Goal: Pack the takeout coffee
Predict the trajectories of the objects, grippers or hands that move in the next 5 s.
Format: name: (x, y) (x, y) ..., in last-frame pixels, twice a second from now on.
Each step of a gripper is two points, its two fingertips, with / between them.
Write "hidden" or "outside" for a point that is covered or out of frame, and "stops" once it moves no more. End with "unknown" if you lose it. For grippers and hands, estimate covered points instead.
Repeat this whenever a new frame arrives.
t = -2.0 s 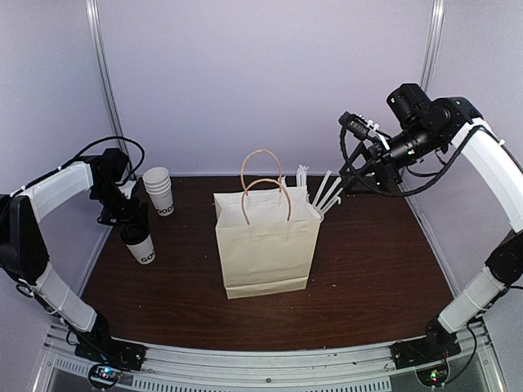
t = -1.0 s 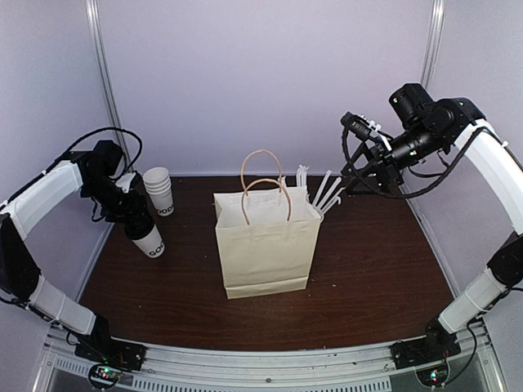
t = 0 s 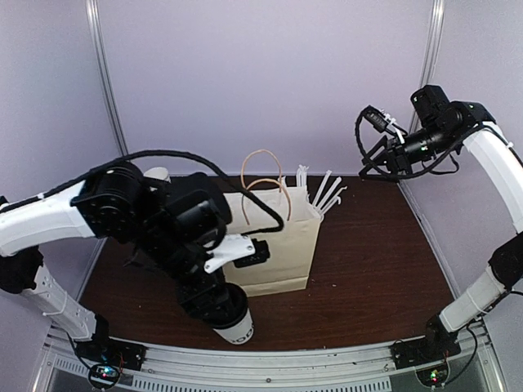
white coffee cup with black lid: (230, 314) (313, 310) (335, 309) (337, 308) (337, 308) (337, 308) (337, 308) (337, 308) (337, 308) (338, 301) (342, 290)
robot's left gripper: (222, 285)/(231, 314) (338, 285)/(342, 314) (338, 280)/(344, 307) (350, 260)/(356, 298) (283, 183)/(291, 237) (215, 166)/(238, 202) (192, 170)/(217, 204) (185, 170)/(211, 202) (185, 170)/(212, 202) (186, 171)/(214, 200) (213, 177)/(236, 201)
robot's right gripper: (361, 175)/(364, 163) (383, 173)/(389, 164) (387, 191)/(392, 180) (389, 203)/(392, 189) (377, 282)/(364, 257) (360, 300)/(334, 275) (360, 311)/(325, 290) (353, 310)/(326, 289) (351, 312)/(329, 290) (348, 309)/(331, 286) (353, 292)/(341, 267)

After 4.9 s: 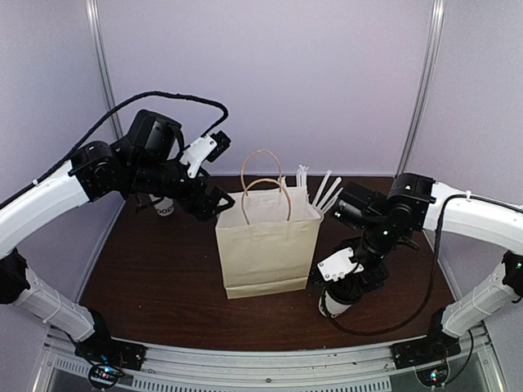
white coffee cup with black lid: (339, 295) (356, 252) (358, 196) (335, 160) (305, 177) (289, 204) (278, 231) (275, 239) (277, 225) (279, 218) (274, 230)
cream paper bag with handles: (266, 240) (266, 240) (266, 240) (266, 241) (265, 243) (262, 245) (259, 247) (256, 244) (254, 248) stops
robot's left gripper: (209, 178)/(233, 203) (240, 166)/(256, 180) (247, 186)/(253, 193) (252, 195)/(254, 197) (252, 196)/(252, 196) (254, 200)/(255, 200) (248, 205)/(249, 205) (241, 205)/(242, 205) (237, 208)/(237, 209) stops
robot's right gripper: (351, 297)/(338, 272) (371, 256)/(365, 231) (378, 198)/(377, 170) (366, 159)/(364, 132) (325, 180)/(320, 152) (311, 202)/(304, 169) (296, 236)/(287, 203) (290, 243)/(281, 209) (292, 230)/(284, 196) (298, 224)/(291, 189) (285, 225)/(278, 191)

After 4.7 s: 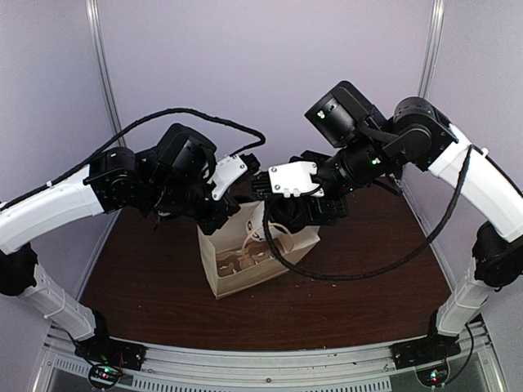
white coffee cup with black lid: (276, 218) (272, 239) (275, 261) (279, 262) hidden hidden hidden hidden hidden hidden hidden
cream paper bag with handles: (256, 247) (256, 251) (262, 259) (263, 259) (263, 261) (268, 280) (268, 284) (265, 283) (261, 275) (258, 265) (257, 261)
robot's left gripper: (237, 208)/(237, 209) (239, 210)/(239, 210) (234, 201)/(248, 219) (218, 171)/(238, 193) (218, 184)/(237, 202) (229, 204)/(246, 219) (237, 231)/(252, 245) (242, 235)/(257, 248) (237, 229)/(252, 240) (228, 213)/(243, 219) (243, 224)/(254, 227)
robot's right gripper: (292, 223)/(286, 188) (280, 240)/(272, 207) (285, 273)/(273, 243) (297, 274)/(286, 244) (285, 268)/(276, 239) (297, 289)/(285, 261) (292, 282)/(281, 254) (285, 279)/(274, 253) (282, 273)/(272, 246) (279, 266)/(270, 240) (278, 261)/(269, 235)

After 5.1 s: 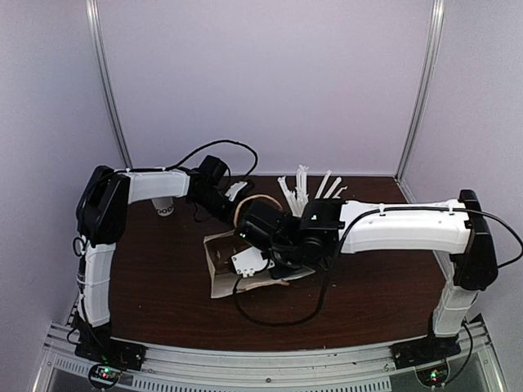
cream paper bag with handles: (257, 261) (253, 253) (253, 247) (249, 235) stops
robot's left gripper: (245, 224)/(255, 227) (247, 225)/(256, 228) (248, 225)/(257, 228) (222, 213)/(237, 216) (198, 192)/(215, 195) (191, 195)/(207, 198) (190, 200)/(206, 203) (189, 203)/(206, 206) stops
robot's right gripper: (276, 260)/(268, 233) (274, 255)/(266, 229) (273, 252)/(266, 228) (271, 245)/(265, 221) (267, 245)/(262, 222) (272, 258)/(266, 234) (272, 255)/(268, 233) (270, 253)/(267, 232) (270, 253)/(268, 231) (271, 254)/(269, 229) (271, 259)/(270, 227)

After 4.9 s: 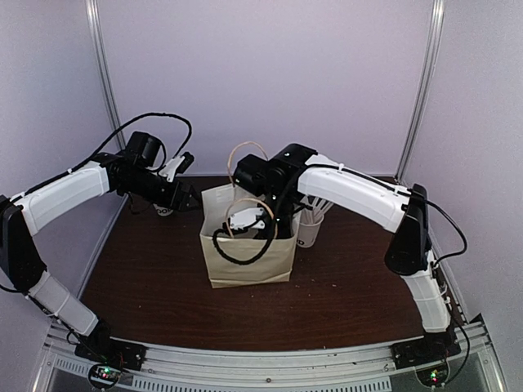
white coffee cup with black lid: hidden hidden hidden (279, 243) hidden hidden hidden hidden (299, 303) (299, 303) (279, 275)
cream paper bag with handles: (249, 234) (255, 238) (260, 232) (265, 226) (270, 235) (275, 244) (279, 255) (280, 272) (281, 289) (283, 289) (262, 262)
robot's left gripper: (186, 203)/(202, 206) (185, 204)/(201, 207) (185, 205)/(200, 208) (197, 178)/(205, 185) (230, 198)/(235, 207) (233, 200)/(235, 202) (238, 194)/(241, 197) (237, 183)/(242, 187) (241, 184)/(243, 199) (258, 241)/(258, 243) (237, 222)/(237, 222)
robot's right gripper: (271, 259)/(270, 227) (273, 261)/(270, 231) (276, 253)/(273, 217) (277, 257)/(273, 222) (276, 260)/(273, 226) (273, 262)/(268, 227) (287, 230)/(279, 186) (298, 214)/(293, 172) (334, 197)/(326, 155) (345, 203)/(341, 166) (342, 196)/(343, 164)

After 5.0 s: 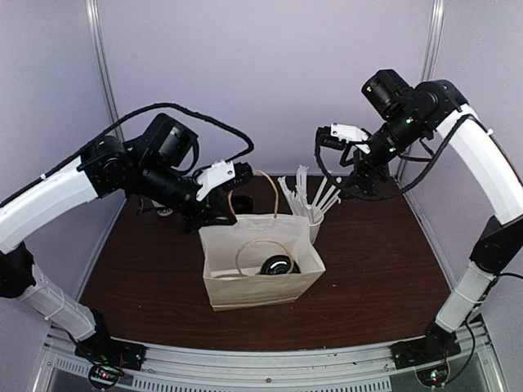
white coffee cup with black lid: (277, 273) (276, 273) (269, 258) hidden hidden hidden hidden hidden hidden hidden hidden
cream paper bag with handles: (260, 260) (258, 278) (253, 256) (249, 242) (246, 238) stops
white paper-wrapped straw: (304, 202) (304, 202) (304, 202) (304, 202) (304, 202) (304, 202) (304, 202) (304, 202) (304, 202) (300, 181) (296, 159)
robot's left gripper: (235, 222)/(235, 222) (240, 252)/(240, 252) (234, 223)/(234, 223) (217, 189)/(228, 206) (210, 181)/(225, 202) (207, 180)/(223, 200) (199, 173)/(216, 193) (192, 168)/(210, 188) (190, 170)/(208, 190) (184, 169)/(203, 189) (177, 160)/(197, 179)
robot's right gripper: (341, 197)/(342, 165) (336, 202)/(338, 172) (335, 198)/(339, 171) (325, 209)/(331, 190) (309, 219)/(312, 208) (308, 213)/(309, 212) (313, 210)/(315, 198) (304, 216)/(307, 204) (307, 205)/(307, 205) (326, 166)/(326, 166) (345, 102)/(345, 102)

